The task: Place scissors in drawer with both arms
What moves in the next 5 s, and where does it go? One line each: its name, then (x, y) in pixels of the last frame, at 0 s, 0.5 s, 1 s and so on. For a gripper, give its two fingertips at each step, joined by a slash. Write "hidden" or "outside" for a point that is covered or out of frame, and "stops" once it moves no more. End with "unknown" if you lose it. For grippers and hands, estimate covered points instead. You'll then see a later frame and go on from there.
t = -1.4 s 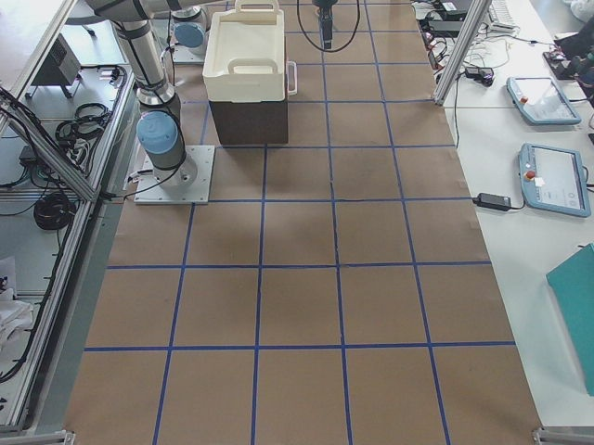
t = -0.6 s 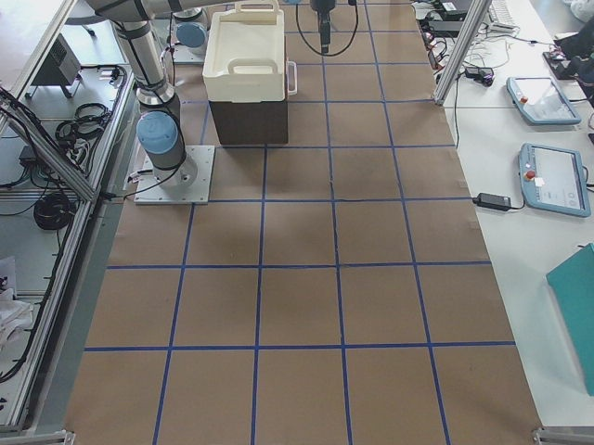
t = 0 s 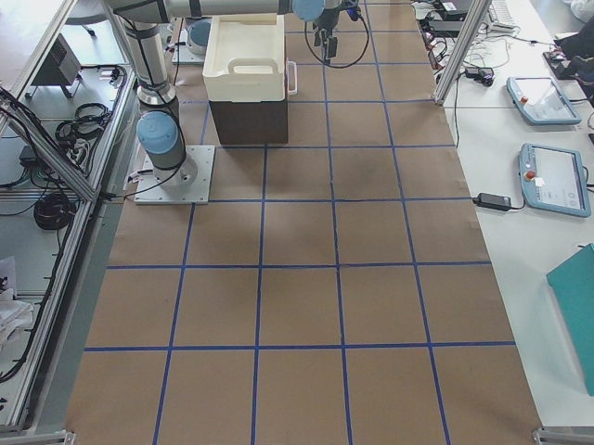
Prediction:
wooden drawer with white handle: (264, 83) (264, 83) (264, 83) (264, 83) (264, 83) (264, 83) (264, 83) (264, 83) (265, 83) (269, 83) (276, 83)
robot's left gripper: outside outside outside outside/(311, 2) (329, 6)/(314, 10) (331, 11)/(316, 15) (331, 14)/(317, 18) (331, 16)/(317, 20) (329, 18)/(320, 21) (330, 17)/(325, 19) (332, 13)/(327, 15)
robot's right gripper: (318, 46)/(326, 63) (306, 53)/(323, 69) (301, 65)/(324, 75) (299, 73)/(321, 79) (296, 74)/(317, 80) (294, 75)/(314, 81) (291, 80)/(310, 87) (290, 82)/(309, 89) (292, 84)/(309, 90) (297, 86)/(307, 89) (307, 84)/(314, 86)

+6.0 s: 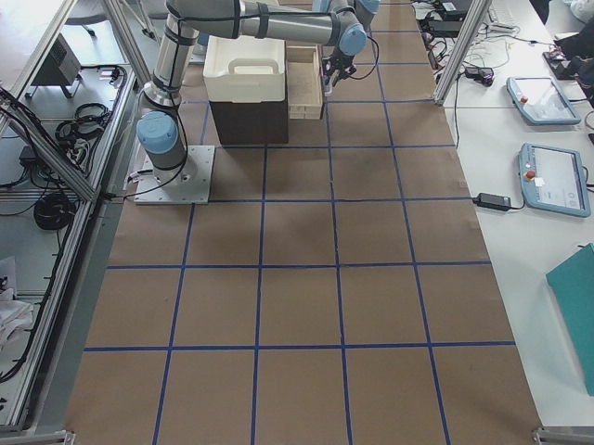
wooden drawer with white handle: (298, 83) (310, 85) (312, 85) stops
robot's left gripper: outside outside outside outside outside outside (329, 9)/(321, 10) (334, 27)/(326, 28) (331, 41)/(323, 42) (327, 51)/(319, 52) (321, 63)/(314, 65)
robot's right gripper: (330, 85)/(336, 86) (338, 87)/(344, 88) (342, 85)/(348, 86) (344, 85)/(349, 86) (345, 75)/(359, 78) (342, 47)/(363, 58) (325, 35)/(338, 50) (321, 29)/(328, 46) stops

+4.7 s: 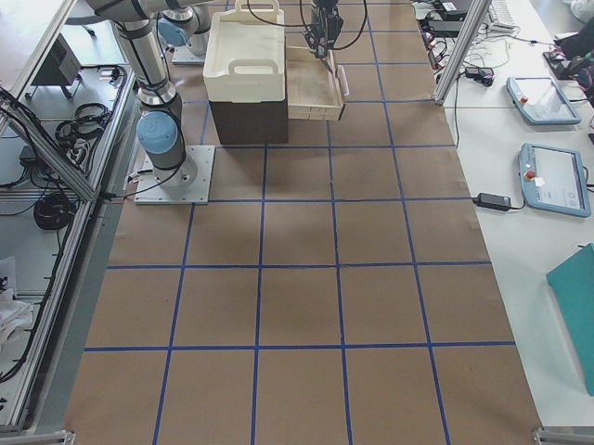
orange-handled scissors: (323, 58) (316, 67) (310, 74) (308, 79) stops
robot's left gripper: (323, 58)/(316, 60) (317, 68)/(310, 69) (312, 73)/(304, 75) (312, 74)/(303, 75) (318, 64)/(300, 68) (328, 38)/(308, 45) (325, 7)/(305, 13) outside outside outside outside

